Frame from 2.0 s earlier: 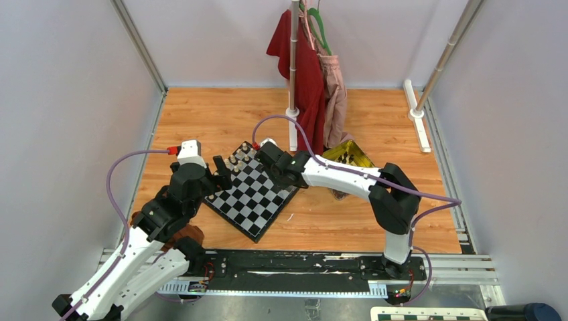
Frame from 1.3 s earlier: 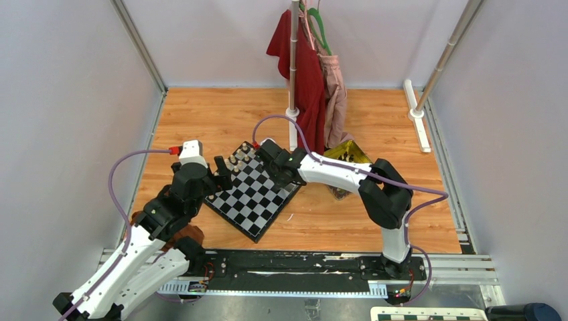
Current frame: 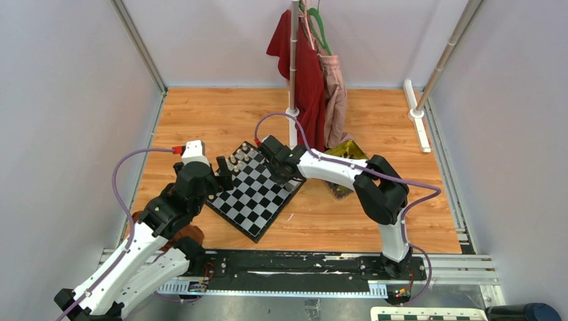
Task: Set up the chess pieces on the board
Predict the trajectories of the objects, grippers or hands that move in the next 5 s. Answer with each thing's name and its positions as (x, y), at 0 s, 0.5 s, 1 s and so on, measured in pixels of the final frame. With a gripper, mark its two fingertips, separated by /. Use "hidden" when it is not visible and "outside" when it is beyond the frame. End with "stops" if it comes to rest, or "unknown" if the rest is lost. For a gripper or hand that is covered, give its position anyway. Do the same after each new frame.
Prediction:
pink shorts on green hanger: (329, 89) (329, 89) (329, 89) (329, 89) (329, 88) (329, 87) (333, 82) (337, 76) stops
robot's right gripper: (281, 180)/(281, 180) (280, 180)/(282, 180) (279, 182)/(283, 179) (279, 180)/(284, 176) (294, 160)/(303, 155) (340, 154)/(350, 152) (340, 154)/(349, 153) (337, 152)/(345, 151) (336, 155)/(343, 154) stops

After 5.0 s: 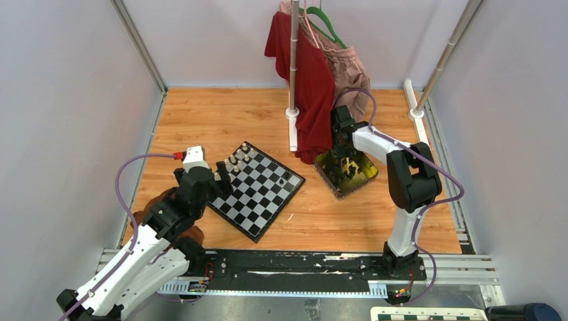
pink shorts on green hanger: (340, 74) (340, 74) (340, 74) (336, 80) (333, 85) stops
robot's left gripper: (202, 181)/(229, 176) (201, 181)/(228, 177) (198, 183)/(225, 178) (194, 182)/(221, 177) stops
robot's right gripper: (338, 157)/(340, 157) (339, 157)/(339, 157) (340, 151)/(340, 151) (336, 152)/(337, 152) (312, 173)/(312, 173) (291, 194)/(291, 193) (274, 192)/(274, 191) (275, 189)/(275, 188) stops

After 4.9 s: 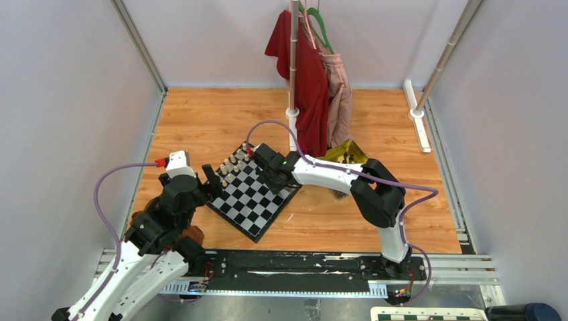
pink shorts on green hanger: (332, 87) (332, 87) (332, 87) (332, 87) (336, 80) (339, 75) stops
robot's right gripper: (273, 189)/(277, 186) (273, 188)/(279, 184) (288, 171)/(299, 165) (334, 161)/(350, 159) (342, 154)/(356, 154) (344, 151)/(352, 151) (343, 148)/(349, 148) stops

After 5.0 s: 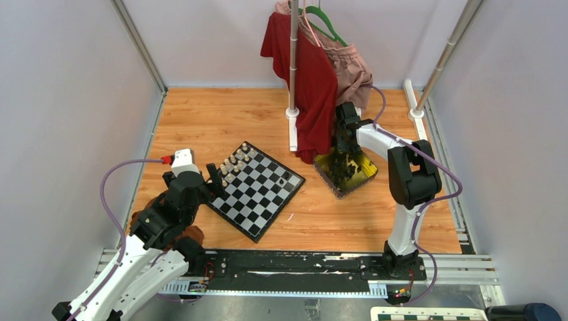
pink shorts on green hanger: (342, 74) (341, 74) (337, 77) (326, 86) stops
robot's right gripper: (345, 151)/(346, 151) (346, 149)/(347, 149) (343, 147)/(345, 147) (325, 162)/(326, 162) (301, 184)/(302, 183) (274, 196)/(275, 195) (268, 193)/(269, 192) (268, 191)/(269, 190) (267, 191)/(268, 190) stops

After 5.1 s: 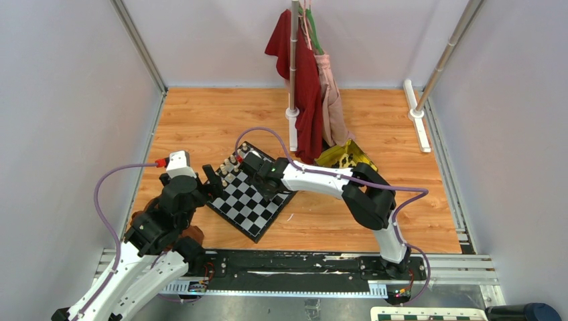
robot's right gripper: (267, 195)/(271, 192) (267, 193)/(271, 190) (270, 176)/(275, 172) (327, 153)/(333, 152) (334, 161)/(344, 160) (329, 162)/(339, 161) (328, 163)/(337, 162) (329, 164)/(337, 164) (332, 166)/(334, 166) (334, 165)/(334, 165) (336, 158)/(336, 158)

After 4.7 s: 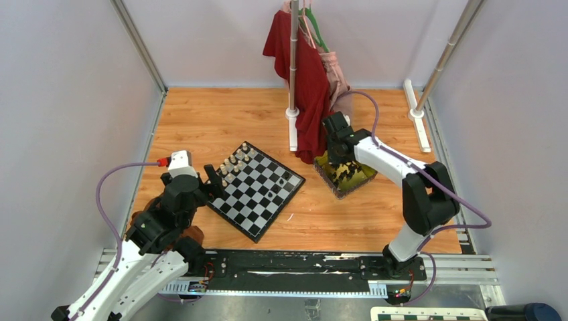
robot's right gripper: (335, 161)/(335, 161) (332, 160)/(332, 160) (299, 180)/(299, 180) (281, 194)/(281, 194) (278, 198)/(278, 198) (277, 200)/(277, 200) (276, 198)/(276, 198) (277, 197)/(277, 197) (276, 197)/(277, 197) (276, 201)/(280, 197) (276, 202)/(282, 197)

